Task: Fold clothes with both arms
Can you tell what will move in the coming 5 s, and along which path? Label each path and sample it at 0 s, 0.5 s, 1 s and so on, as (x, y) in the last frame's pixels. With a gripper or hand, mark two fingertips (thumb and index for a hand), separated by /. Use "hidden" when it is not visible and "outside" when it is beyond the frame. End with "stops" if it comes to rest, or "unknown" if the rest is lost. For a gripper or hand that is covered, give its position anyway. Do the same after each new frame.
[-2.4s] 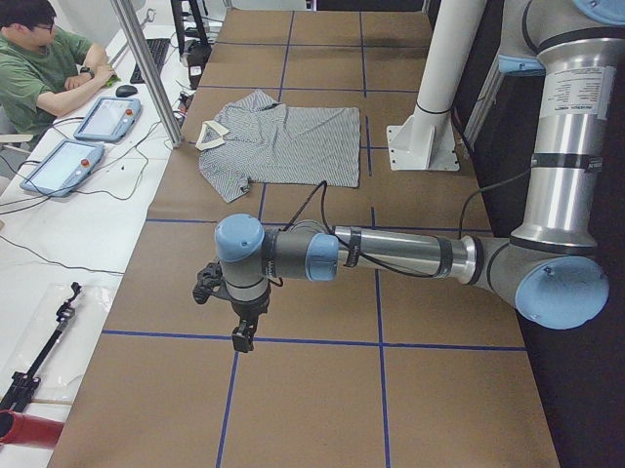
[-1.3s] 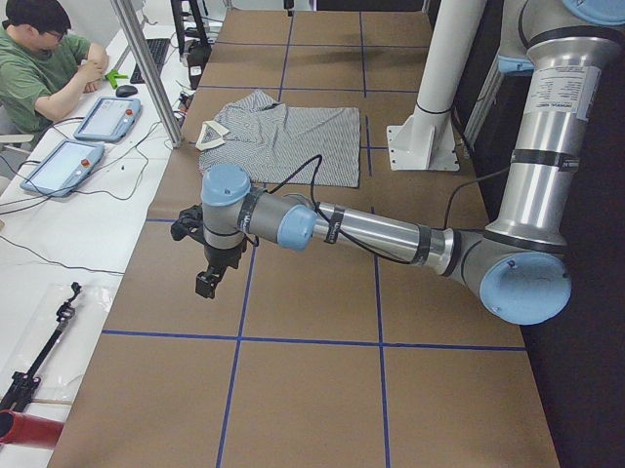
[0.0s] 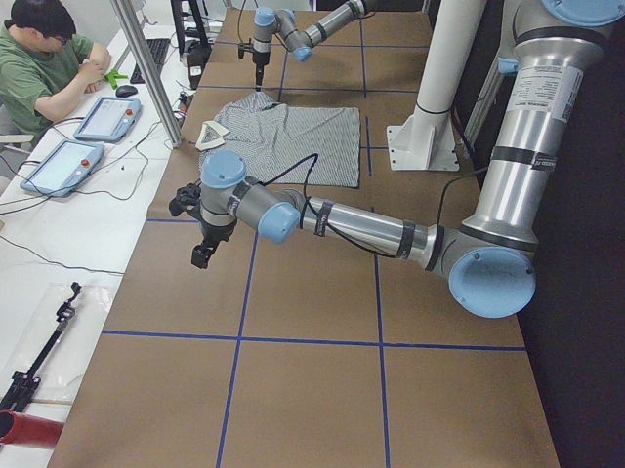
robot's left gripper: (204, 266)/(224, 241) (204, 265)/(224, 240) (204, 265)/(224, 241) (204, 265)/(224, 241) (204, 264)/(224, 240) (205, 266)/(225, 242) (205, 267)/(225, 242) (202, 253)/(220, 228) (218, 215)/(225, 193) (228, 202)/(229, 183) (232, 206)/(232, 189)
robot's right gripper: (260, 92)/(261, 82) (261, 97)/(262, 87) (261, 97)/(261, 89) (260, 94)/(260, 94) (258, 95)/(258, 95) (256, 110)/(256, 110) (248, 118)/(248, 118) (247, 119)/(246, 116) (254, 105)/(255, 96) (268, 78)/(270, 68) (269, 74)/(271, 65)

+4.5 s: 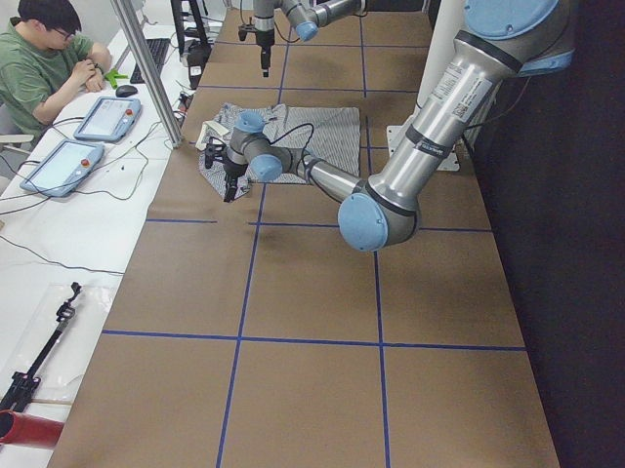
robot's left gripper: (228, 202)/(229, 183) (232, 206)/(232, 189) (231, 208)/(231, 192) (230, 206)/(230, 193) (229, 198)/(229, 198) (228, 177)/(228, 177) (230, 158)/(230, 157) (238, 147)/(238, 147) (237, 147)/(236, 142) (251, 146)/(249, 128) (276, 150)/(276, 131)
robot's right gripper: (268, 78)/(270, 68) (269, 74)/(271, 65) (269, 74)/(270, 65) (269, 74)/(271, 65) (269, 74)/(271, 65) (270, 74)/(272, 65) (271, 74)/(273, 65) (272, 74)/(273, 66) (272, 75)/(274, 66) (280, 72)/(282, 63) (309, 84)/(313, 76)

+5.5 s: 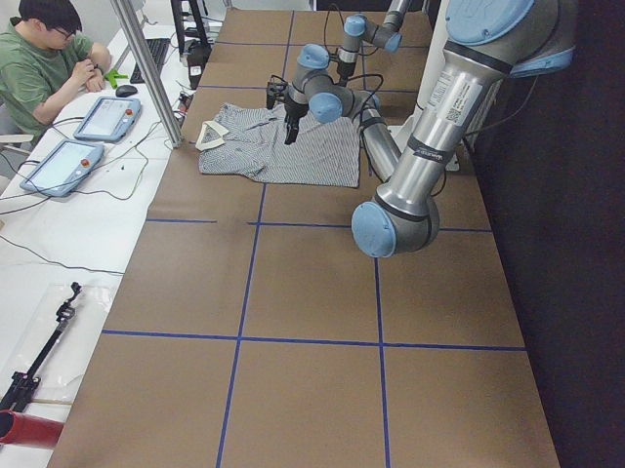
robot's left gripper: (287, 144)/(287, 124) (288, 142)/(288, 121) (288, 142)/(288, 122) (288, 143)/(288, 122) (288, 143)/(288, 123) (288, 144)/(288, 124) (289, 145)/(289, 125) (326, 162)/(320, 144) (355, 185)/(346, 169) (363, 192)/(353, 177) (362, 193)/(353, 179)
robot's right gripper: (338, 103)/(341, 94) (353, 111)/(355, 102) (355, 114)/(357, 105) (355, 116)/(356, 107) (354, 115)/(355, 108) (354, 114)/(354, 110) (353, 111)/(353, 111) (350, 104)/(350, 104) stops

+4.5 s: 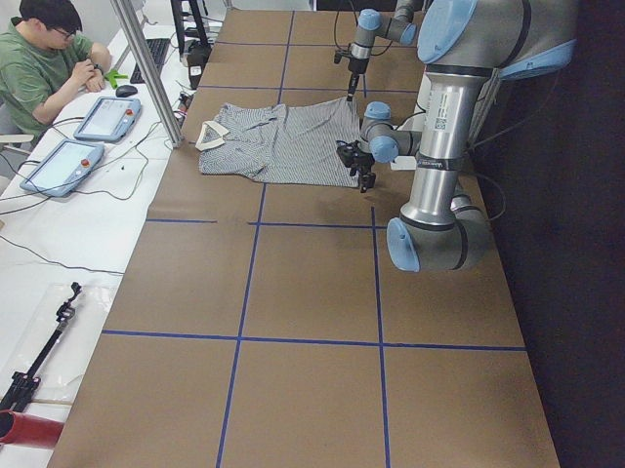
striped polo shirt: (280, 142) (280, 142) (280, 142) (280, 141) (289, 140) (295, 139) (289, 140) (284, 142) (278, 143) (271, 143) (269, 143)
robot's left gripper: (363, 192)/(353, 177) (362, 193)/(353, 179) (357, 189)/(352, 180) (353, 181)/(353, 180) (360, 167)/(360, 167) (380, 155)/(380, 155) (374, 150)/(374, 150) (327, 153)/(327, 153) (283, 153)/(283, 153) (250, 163)/(250, 163) (244, 176)/(244, 175)
robot's right gripper: (350, 101)/(350, 101) (350, 102)/(350, 101) (350, 101)/(350, 101) (350, 101)/(350, 101) (355, 98)/(355, 98) (375, 90)/(375, 89) (362, 86)/(362, 86) (321, 78)/(321, 78) (283, 80)/(283, 79) (256, 88)/(256, 88) (253, 90)/(253, 90)

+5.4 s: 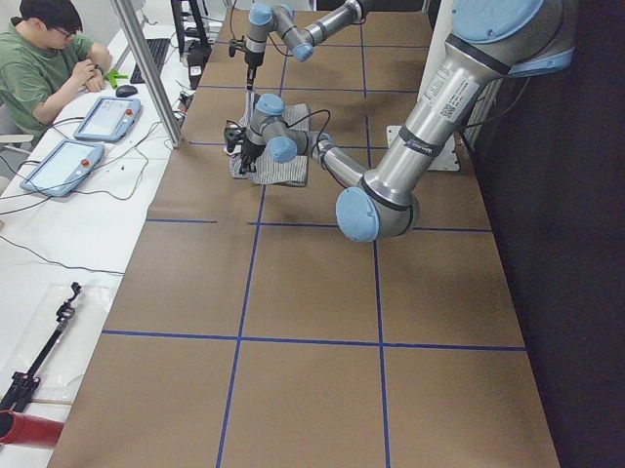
striped polo shirt: (269, 143) (269, 144) (269, 144) (269, 144) (269, 144) (269, 144) (271, 143) (278, 141) (285, 138) (308, 129) (323, 123)
robot's left gripper: (243, 174)/(243, 173) (242, 168)/(242, 166) (244, 172)/(241, 159) (246, 170)/(242, 151) (247, 167)/(244, 148) (247, 167)/(244, 147) (247, 167)/(244, 148) (247, 168)/(244, 149) (247, 168)/(244, 149) (249, 166)/(246, 147) (264, 162)/(260, 143)
robot's right gripper: (251, 90)/(251, 90) (251, 92)/(251, 91) (252, 95)/(253, 88) (275, 98)/(277, 88) (298, 107)/(299, 97) (302, 111)/(302, 101) (303, 112)/(303, 107) (304, 110)/(304, 110) (320, 101)/(320, 101) (360, 96)/(360, 96) (377, 99)/(377, 97)

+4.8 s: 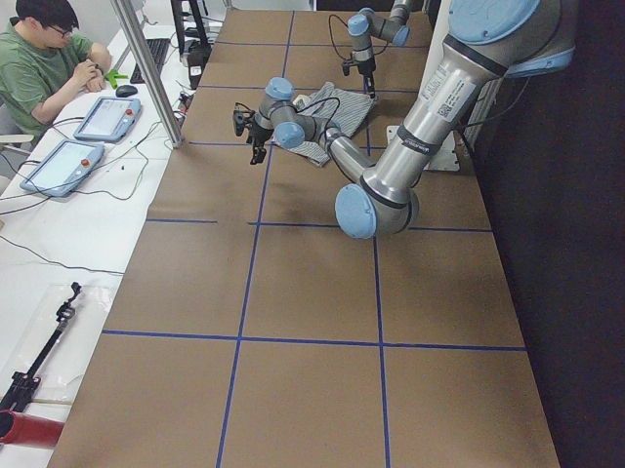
striped polo shirt: (323, 123) (323, 123) (323, 123) (323, 123) (323, 123) (323, 123) (315, 129) (304, 139) (294, 147) (289, 149) (283, 150)
human hand on the left: (93, 62)/(101, 70) (97, 59)/(105, 66) (100, 57)/(108, 64) (103, 61)/(111, 67) (105, 64)/(114, 70) (97, 66)/(105, 74) (75, 72)/(82, 80) (45, 79)/(52, 88) (19, 86)/(26, 96) stops
human hand on the right: (93, 83)/(90, 91) (93, 82)/(90, 91) (94, 82)/(91, 91) (95, 83)/(93, 91) (96, 84)/(94, 92) (92, 85)/(89, 92) (70, 91)/(69, 99) (39, 99)/(41, 110) (12, 107)/(17, 120) stops
robot's left gripper: (253, 164)/(250, 145) (291, 162)/(284, 144) (318, 166)/(308, 151) (322, 167)/(311, 153) (324, 166)/(316, 156) (322, 158)/(322, 158) (310, 161)/(310, 160) (274, 170)/(273, 169) (240, 165)/(240, 164) (227, 155)/(227, 154) (220, 160)/(221, 147)
robot's right gripper: (374, 98)/(374, 98) (368, 99)/(368, 94) (352, 94)/(353, 87) (350, 94)/(351, 86) (349, 93)/(351, 86) (349, 93)/(351, 86) (348, 93)/(350, 86) (344, 92)/(346, 85) (338, 95)/(340, 88) (336, 95)/(338, 88) (331, 98)/(332, 91)

